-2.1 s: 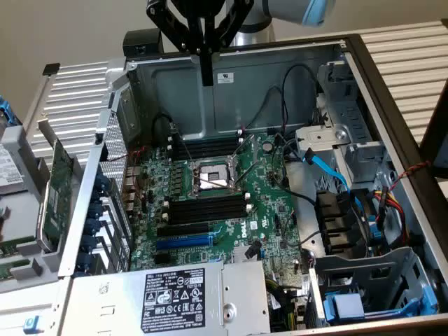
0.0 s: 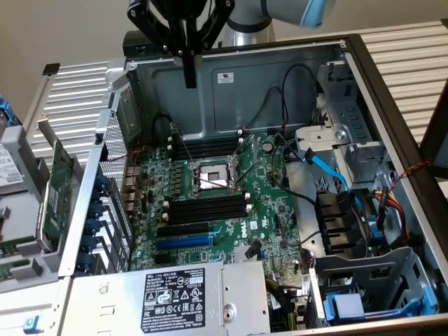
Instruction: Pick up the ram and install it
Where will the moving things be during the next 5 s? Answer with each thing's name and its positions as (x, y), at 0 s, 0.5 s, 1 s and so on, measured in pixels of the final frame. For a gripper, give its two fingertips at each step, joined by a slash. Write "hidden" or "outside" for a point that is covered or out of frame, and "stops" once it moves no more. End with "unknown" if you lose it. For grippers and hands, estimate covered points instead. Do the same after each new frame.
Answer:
black two-finger gripper: (188, 87)/(194, 87) (172, 90)/(178, 89) (156, 92)/(161, 91) (139, 94)/(144, 93) (122, 96)/(127, 95) (105, 98)/(110, 97) (88, 100)/(94, 99) (71, 102)/(77, 101) (54, 104)/(59, 103) (36, 107)/(42, 106) (19, 109)/(25, 108)

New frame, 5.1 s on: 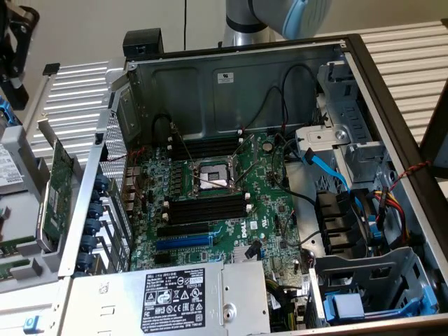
black two-finger gripper: (16, 109)/(22, 108) (6, 111)/(11, 110) outside outside outside outside outside outside outside outside outside

